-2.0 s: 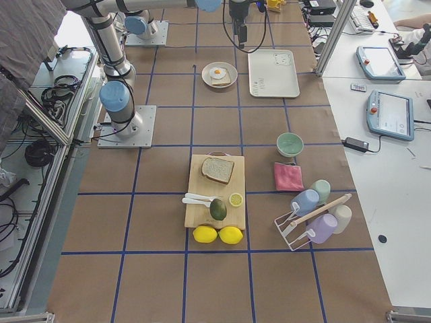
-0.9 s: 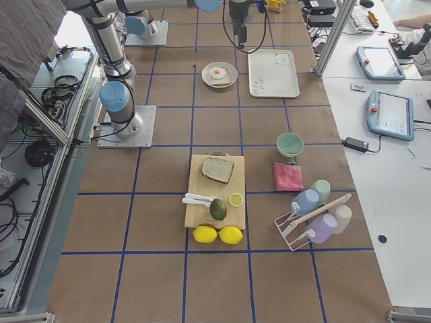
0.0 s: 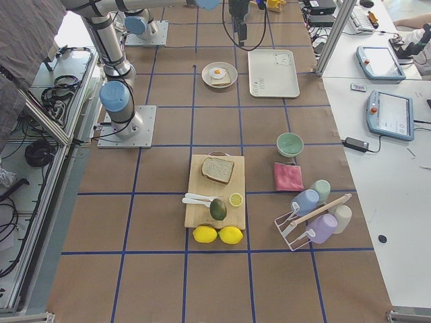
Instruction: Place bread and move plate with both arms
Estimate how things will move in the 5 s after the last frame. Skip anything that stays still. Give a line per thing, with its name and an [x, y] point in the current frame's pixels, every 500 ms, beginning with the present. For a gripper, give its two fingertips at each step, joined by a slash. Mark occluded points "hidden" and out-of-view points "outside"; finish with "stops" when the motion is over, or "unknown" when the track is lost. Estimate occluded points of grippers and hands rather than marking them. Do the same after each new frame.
robot's right gripper: [237, 33]/[241, 46] [236, 35]/[240, 48] [233, 37]/[237, 50] [235, 40]/[238, 53] [235, 81]/[234, 93] [225, 129]/[220, 142] [223, 148]/[218, 161] [222, 154]/[218, 168] [221, 156]/[217, 170] [219, 160]/[216, 172] [217, 164]/[215, 171]

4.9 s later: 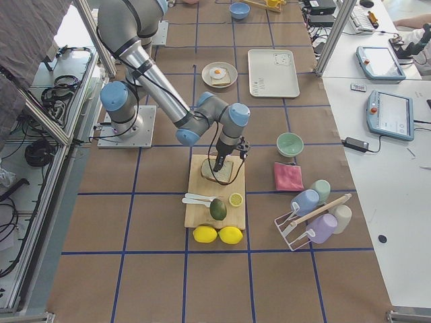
plain bread slice: [218, 170] [218, 167] [218, 163] [218, 156] [220, 121] [221, 86] [221, 63] [220, 67] [220, 71] stops
robot's right gripper: [218, 162]/[215, 172] [216, 166]/[215, 170] [214, 169]/[213, 170] [218, 158]/[218, 159] [234, 115]/[234, 116] [226, 70]/[226, 71] [219, 63]/[219, 64] [219, 68]/[219, 69] [218, 72]/[218, 73] [218, 73]/[218, 74] [219, 70]/[219, 74]

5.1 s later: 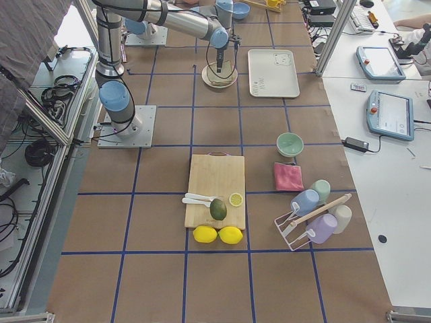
plain bread slice: [220, 73] [220, 73] [220, 73] [220, 73] [220, 73] [220, 73] [220, 72] [221, 72] [225, 69] [237, 65] [255, 61]
round white plate: [220, 75] [220, 75] [220, 75] [220, 75] [220, 75] [220, 75] [220, 74] [220, 74] [224, 71] [236, 67] [254, 63]
bread slice with fried egg: [220, 77] [220, 77] [220, 77] [220, 77] [220, 77] [220, 77] [220, 76] [221, 75] [225, 72] [237, 68] [255, 64]
robot's left gripper: outside outside outside/[227, 6] [214, 25]/[221, 32] [209, 50]/[216, 57] [208, 58]/[214, 64] [209, 61]/[214, 66] [212, 64]/[213, 66] [215, 63]/[215, 63] [225, 54]/[225, 54] [243, 47]/[243, 47]
robot's right gripper: [219, 67]/[219, 73] [227, 52]/[225, 62] [242, 44]/[243, 56] [237, 32]/[241, 45] [234, 32]/[239, 45] [238, 35]/[243, 48] stops

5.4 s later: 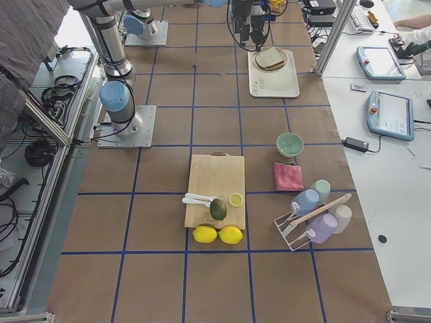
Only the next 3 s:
plain bread slice: [270, 57] [271, 63] [272, 67] stops
round white plate: [270, 59] [271, 65] [271, 69] stops
bread slice with fried egg: [271, 61] [271, 66] [272, 71] stops
robot's left gripper: [258, 52]/[259, 52] [261, 58]/[261, 58] [260, 55]/[263, 56] [249, 35]/[257, 40] [229, 6]/[234, 13] outside outside

